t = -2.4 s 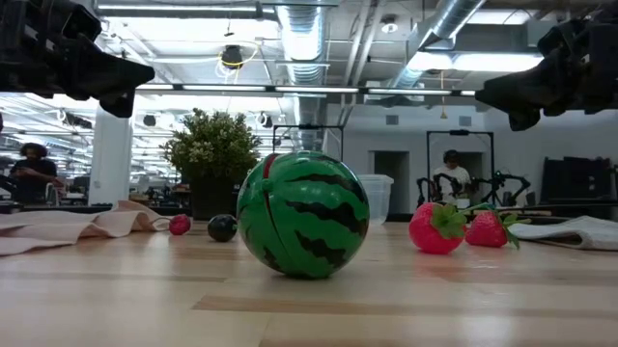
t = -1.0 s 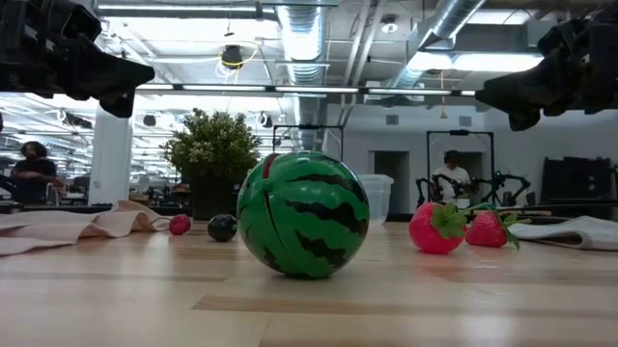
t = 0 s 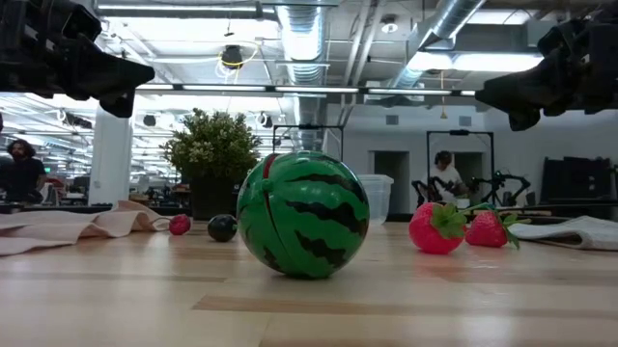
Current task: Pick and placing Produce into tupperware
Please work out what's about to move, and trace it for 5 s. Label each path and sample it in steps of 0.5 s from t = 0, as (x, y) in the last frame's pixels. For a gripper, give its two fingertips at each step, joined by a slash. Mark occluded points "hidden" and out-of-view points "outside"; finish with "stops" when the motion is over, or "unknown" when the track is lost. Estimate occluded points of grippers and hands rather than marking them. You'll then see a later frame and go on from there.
robot's left gripper: (152, 77)/(152, 77) (153, 77)/(153, 77) (161, 74)/(161, 74) (162, 69)/(162, 69) (161, 75)/(161, 75) (161, 77)/(161, 77) (161, 83)/(161, 83) stops
robot's right gripper: (483, 89)/(474, 99) (483, 89)/(474, 99) (483, 52)/(474, 71) (478, 82)/(471, 102) (465, 74)/(463, 94) (488, 111)/(496, 130) (514, 156)/(529, 173) (519, 201)/(534, 215) (508, 214)/(523, 225) (512, 217)/(519, 222) (523, 244)/(530, 248)

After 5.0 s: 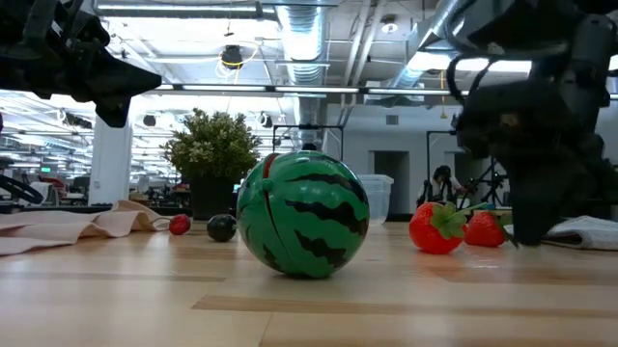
red toy strawberry: (487, 229) (471, 223) (455, 216) (409, 188) (365, 160) (360, 151) (363, 187) (367, 218) stops
robot's right gripper: (523, 244)/(530, 248) (509, 230)/(512, 232) (487, 227)/(489, 228) (421, 184)/(421, 185) (371, 159)/(372, 160) (365, 150)/(366, 150) (363, 148)/(366, 150) (357, 143)/(360, 145) (395, 143)/(400, 148) (415, 85)/(435, 123) (447, 150)/(474, 185)

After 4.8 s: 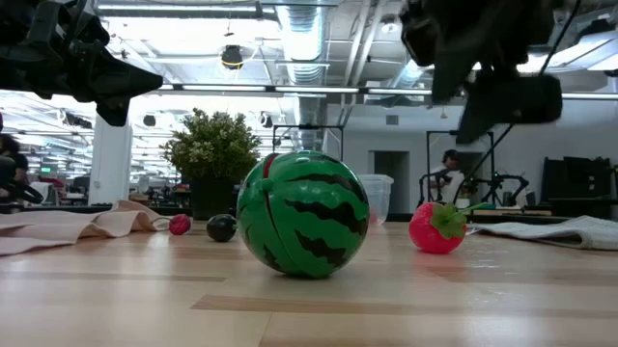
red toy tomato with green stem: (437, 227) (437, 227) (437, 227) (426, 226) (401, 223) (380, 177) (361, 149) (347, 147) (346, 160) (358, 182) (365, 203)
robot's right gripper: (437, 106)/(462, 147) (458, 165)/(484, 195) (463, 206)/(484, 226) (466, 212)/(475, 220) (433, 213)/(433, 213) (387, 169)/(387, 169) (368, 134)/(368, 134) (367, 148)/(367, 148) (362, 158)/(363, 158) (359, 158)/(360, 158) (354, 156)/(358, 157)

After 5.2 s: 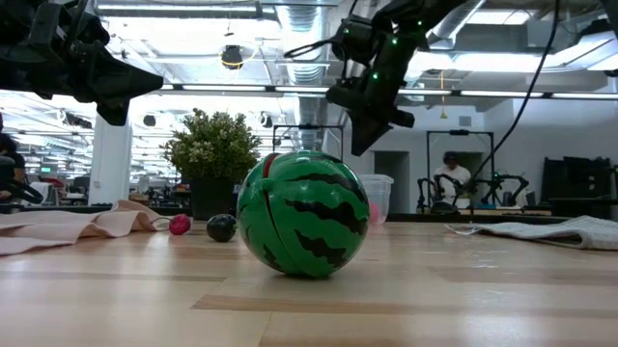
small red toy cherry: (180, 225) (180, 225) (180, 225) (180, 225) (180, 225) (180, 225) (180, 225) (180, 225) (181, 225) (182, 224) (227, 197)
robot's left gripper: (161, 86)/(161, 86) (163, 88)/(163, 86) (165, 127)/(166, 110) (162, 120)/(162, 102) (176, 95)/(178, 77) (158, 166)/(166, 157) (156, 205)/(164, 201) (158, 217)/(166, 216) (155, 225)/(163, 225) (165, 221)/(165, 221) (195, 205)/(195, 205)
robot's right gripper: (352, 155)/(356, 156) (339, 105)/(342, 107) outside outside/(406, 2) (415, 17)/(420, 19) outside outside stops

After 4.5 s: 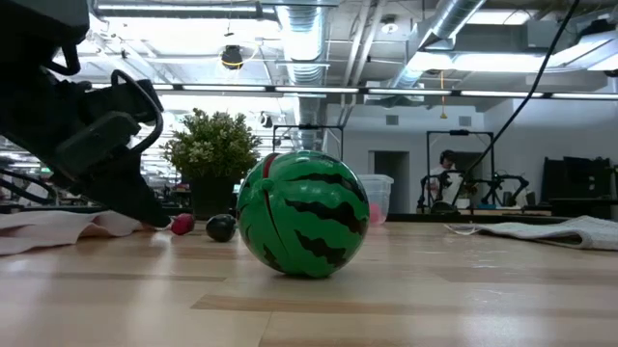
small red toy cherry: (182, 224) (227, 197) (280, 167) (324, 137) (330, 134) (328, 151) hidden hidden hidden hidden hidden
robot's left gripper: (165, 221)/(165, 221) (195, 205)/(195, 205) (275, 163)/(275, 163) (316, 137)/(316, 137) (310, 127)/(310, 127) (324, 151)/(324, 151) (330, 136)/(336, 129) (327, 34)/(329, 23) outside outside outside
robot's right gripper: outside outside outside outside outside outside outside outside outside (516, 16)/(518, 23) (603, 6)/(606, 33)

